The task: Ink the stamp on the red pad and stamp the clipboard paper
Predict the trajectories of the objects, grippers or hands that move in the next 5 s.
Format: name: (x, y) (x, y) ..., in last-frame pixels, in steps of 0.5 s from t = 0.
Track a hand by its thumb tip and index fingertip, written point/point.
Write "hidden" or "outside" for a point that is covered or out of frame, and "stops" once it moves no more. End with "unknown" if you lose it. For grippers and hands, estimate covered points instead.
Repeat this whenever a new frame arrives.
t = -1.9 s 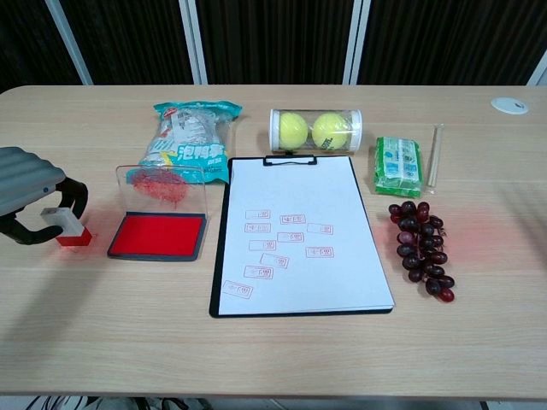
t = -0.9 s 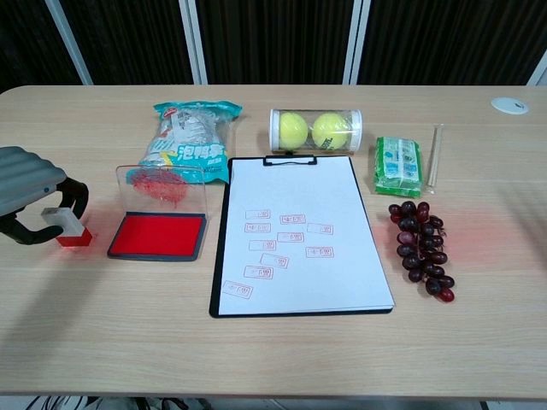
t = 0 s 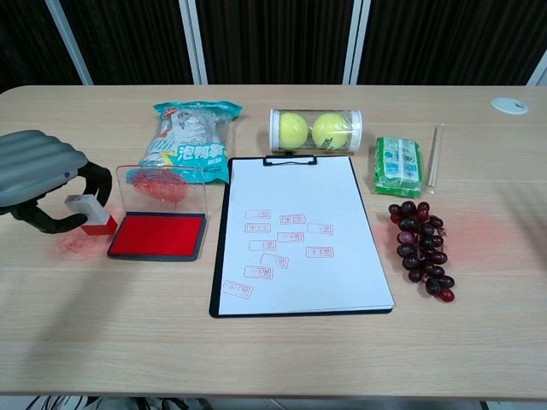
white and red stamp: (91, 214) (133, 199) (146, 218) (148, 224) (145, 223) (135, 211) (130, 216) (129, 218) (155, 199) (206, 198) (254, 224)
robot hand: (85, 219)/(88, 196) (127, 203)/(130, 180) (142, 221)/(145, 199) (147, 231)/(150, 207) (146, 231)/(148, 206) (135, 217)/(137, 192) (132, 223)/(133, 198) (130, 225)/(132, 199) (157, 208)/(158, 179) (209, 208)/(211, 175) (255, 235)/(260, 203)

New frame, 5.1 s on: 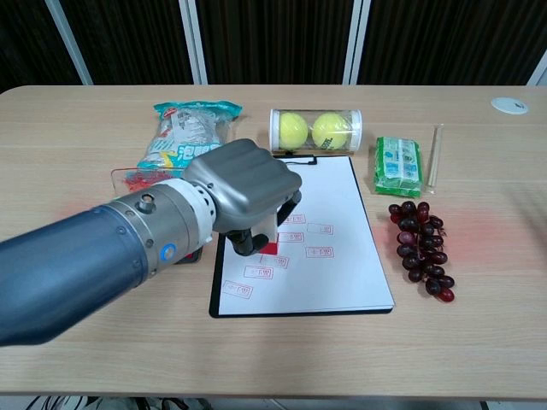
white and red stamp: (263, 229) (297, 261) (296, 262) (295, 266) (290, 269) (288, 271) (287, 272) (288, 270) (293, 244) (264, 193) (175, 148)
robot hand: (264, 240)/(270, 208) (300, 272)/(307, 240) (299, 272)/(306, 241) (298, 276)/(305, 246) (293, 281)/(300, 251) (290, 285)/(297, 255) (288, 286)/(296, 256) (290, 282)/(297, 252) (296, 255)/(302, 223) (266, 204)/(270, 168) (178, 158)/(179, 121)

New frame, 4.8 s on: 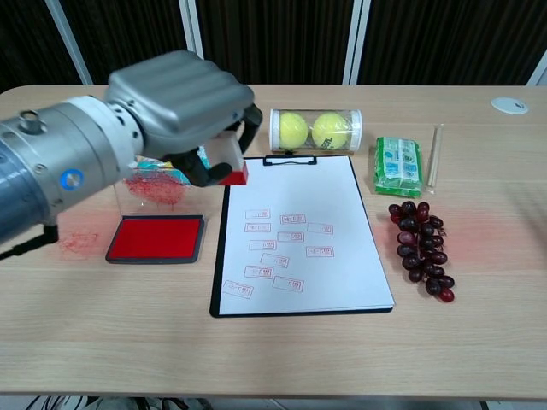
white and red stamp: (225, 158) (101, 134) (83, 177) (70, 214) (73, 226) (69, 226) (65, 227) (63, 227) stops
robot hand: (227, 168)/(230, 130) (104, 143)/(103, 108) (85, 185)/(85, 155) (71, 222)/(73, 195) (74, 233)/(78, 208) (69, 234)/(73, 208) (66, 234)/(69, 207) (62, 234)/(66, 208) (59, 235)/(66, 209) (45, 248)/(65, 208) (10, 220)/(22, 144)

